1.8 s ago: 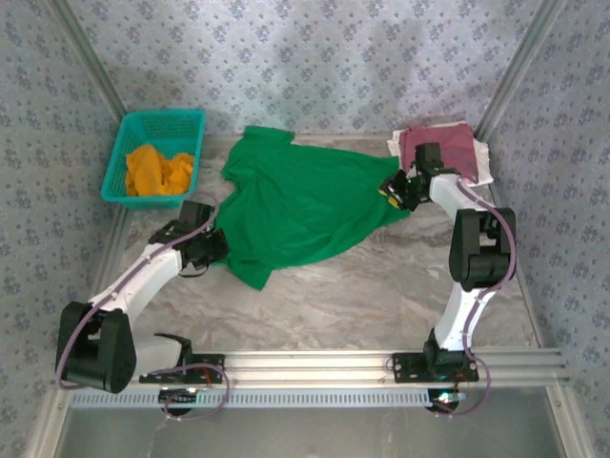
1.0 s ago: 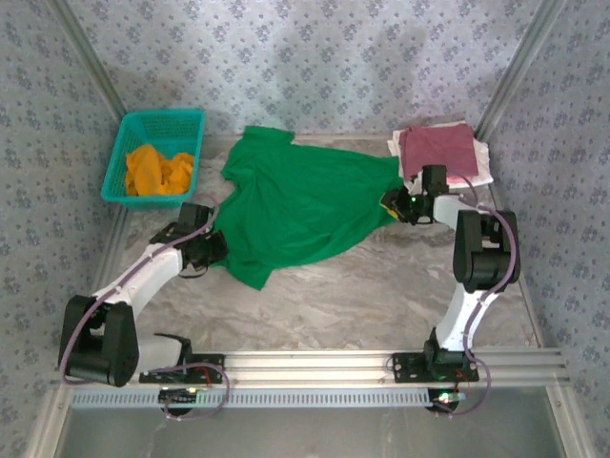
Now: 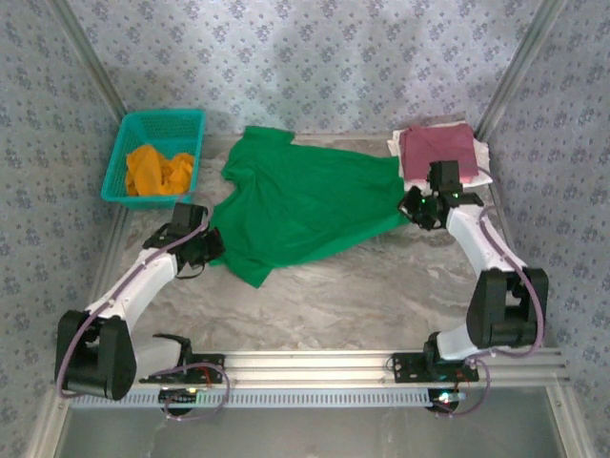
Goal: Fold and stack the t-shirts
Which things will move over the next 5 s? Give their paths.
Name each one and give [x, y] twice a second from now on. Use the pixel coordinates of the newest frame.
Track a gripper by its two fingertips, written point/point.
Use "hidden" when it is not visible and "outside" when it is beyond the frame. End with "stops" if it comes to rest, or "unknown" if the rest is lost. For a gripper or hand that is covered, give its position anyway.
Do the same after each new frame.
green t-shirt: [295, 202] [308, 211] [308, 213] [308, 213] [308, 213] [308, 213] [307, 212] [307, 211] [308, 216] [309, 224] [310, 219]
robot's left gripper: [199, 247]/[199, 247] [196, 251]/[196, 251] [193, 260]/[193, 260] [193, 261]/[193, 261] [193, 263]/[193, 263] [194, 262]/[194, 262] [194, 262]/[194, 262] [184, 260]/[184, 260] [188, 277]/[188, 277] [185, 282]/[185, 282] [200, 241]/[200, 241]
robot's right gripper: [402, 208]/[402, 208] [414, 239]/[422, 246] [408, 267]/[418, 278] [403, 276]/[411, 284] [403, 275]/[411, 284] [406, 281]/[411, 286] [408, 275]/[409, 275] [410, 269]/[411, 270] [415, 283]/[415, 284] [419, 289]/[420, 289] [421, 265]/[421, 266]

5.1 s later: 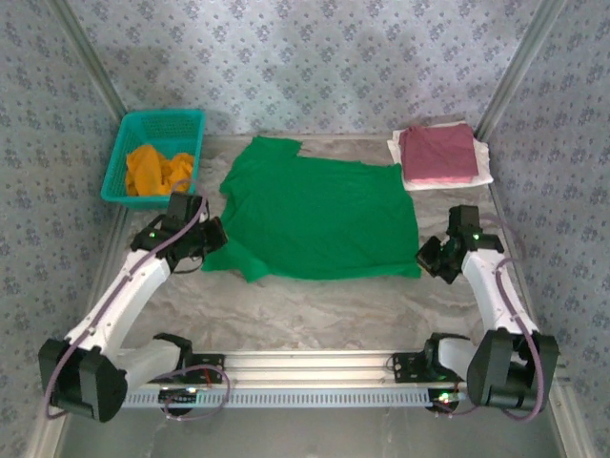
green t-shirt: [311, 217] [312, 207] stops
robot's left gripper: [200, 235]/[200, 235] [203, 211]/[203, 211] [205, 201]/[205, 201] [198, 188]/[215, 183] [192, 239]/[206, 233] [211, 214]/[230, 207] [221, 219]/[240, 211] [228, 213]/[240, 207] [221, 214]/[235, 208] [232, 207]/[234, 206] [237, 200]/[237, 200]
robot's right gripper: [422, 263]/[423, 263] [422, 242]/[423, 242] [420, 233]/[421, 233] [413, 205]/[424, 212] [399, 243]/[400, 244] [385, 236]/[385, 237] [371, 221]/[380, 224] [370, 214]/[380, 217] [370, 213]/[381, 216] [380, 210]/[391, 215] [383, 211]/[393, 216]

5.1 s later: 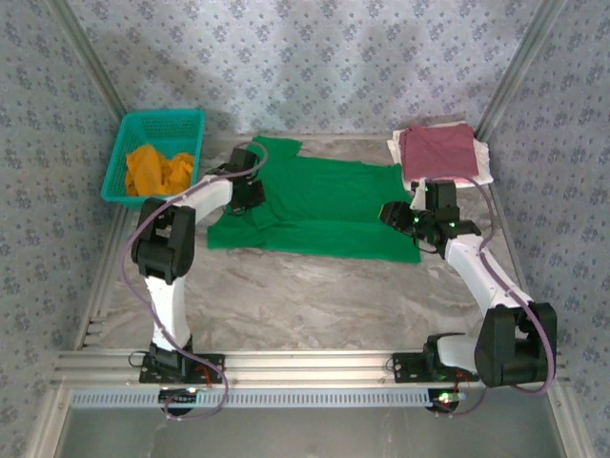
green t-shirt: [312, 204] [315, 201] [315, 201] [315, 201] [315, 201] [315, 201] [313, 204] [309, 209] [305, 215] stops
robot's left gripper: [238, 198]/[238, 198] [251, 183]/[251, 183] [247, 178]/[256, 175] [204, 201]/[223, 194] [190, 240]/[208, 232] [194, 236]/[209, 228] [200, 224]/[200, 224] [193, 267]/[193, 267] [174, 254]/[188, 243] [221, 236]/[237, 230] [231, 228]/[243, 223]
robot's right gripper: [383, 211]/[394, 216] [383, 211]/[394, 216] [382, 211]/[393, 217] [368, 221]/[379, 224] [367, 234]/[373, 236] [367, 227]/[372, 229] [368, 227]/[373, 229] [372, 231]/[376, 233] [371, 231]/[376, 233] [369, 227]/[374, 229] [370, 227]/[375, 229]

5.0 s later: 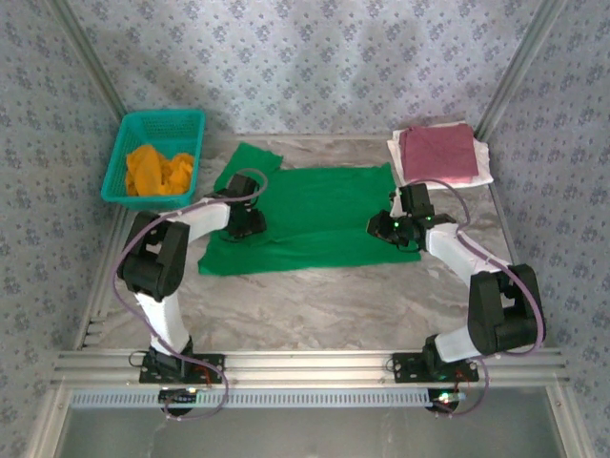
green t-shirt: [303, 217] [303, 216] [304, 216] [304, 215] [304, 215] [304, 215] [306, 209] [306, 210] [306, 213] [304, 220] [300, 230]
robot's left gripper: [231, 228]/[243, 223] [240, 212]/[241, 212] [247, 197]/[260, 194] [232, 219]/[244, 216] [249, 216]/[251, 216] [258, 202]/[258, 202] [266, 183]/[286, 179] [214, 211]/[230, 204] [216, 247]/[216, 247] [200, 272]/[200, 272] [208, 224]/[208, 224]
robot's right gripper: [370, 227]/[375, 229] [371, 226]/[376, 228] [371, 225]/[377, 227] [371, 225]/[377, 227] [371, 225]/[377, 227] [371, 224]/[377, 227] [371, 223]/[378, 226] [383, 228]/[384, 229] [391, 239]/[392, 240] [402, 263]/[402, 263] [379, 228]/[380, 229]

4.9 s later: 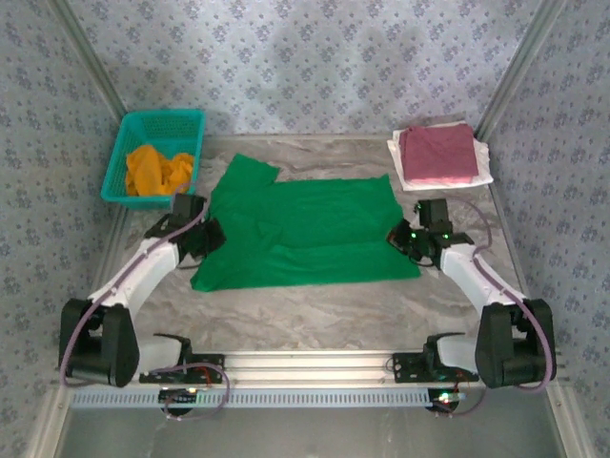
green t-shirt: [300, 230] [300, 230] [301, 229] [301, 229] [308, 240] [315, 247] stops
robot's left gripper: [200, 240]/[200, 239] [253, 227]/[253, 227] [255, 209]/[255, 209] [221, 234]/[221, 234] [224, 248]/[224, 248] [227, 251]/[229, 250] [209, 173]/[239, 160] [221, 157]/[245, 148] [224, 164]/[245, 158] [233, 169]/[240, 168] [234, 166]/[234, 166]
robot's right gripper: [389, 236]/[390, 237] [371, 233]/[372, 233] [375, 236]/[375, 236] [368, 230]/[369, 230] [380, 257]/[381, 258] [398, 254]/[398, 254] [404, 211]/[412, 216] [405, 214]/[415, 219] [406, 210]/[417, 216] stops

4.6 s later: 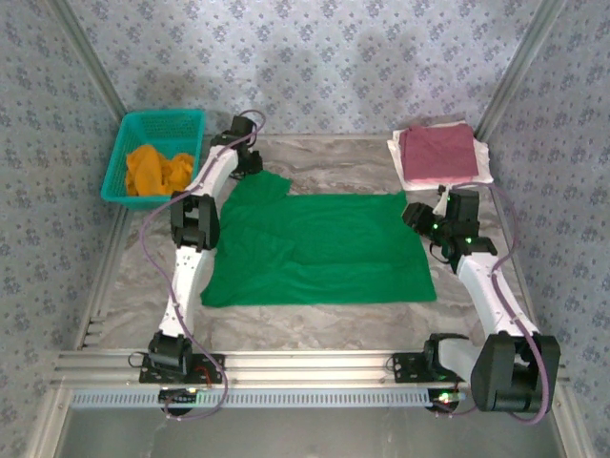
green t-shirt: [315, 247] [315, 247] [315, 247] [315, 247] [315, 244] [311, 233] [312, 228] [314, 232] [315, 239] [315, 242] [315, 245]
robot's left gripper: [235, 168]/[239, 167] [234, 166]/[234, 166] [232, 163]/[232, 163] [233, 164]/[233, 164] [230, 163]/[230, 163] [234, 137]/[234, 137] [227, 162]/[227, 162] [214, 165]/[214, 165] [210, 187]/[210, 187] [203, 201]/[203, 201] [196, 222]/[209, 219]
robot's right gripper: [408, 210]/[419, 215] [408, 200]/[419, 206] [402, 187]/[414, 193] [396, 186]/[404, 189] [398, 188]/[399, 189] [401, 172]/[401, 172] [406, 168]/[407, 169] [410, 173]/[411, 174] [413, 184]/[413, 185] [417, 201]/[417, 201] [419, 214]/[426, 219]

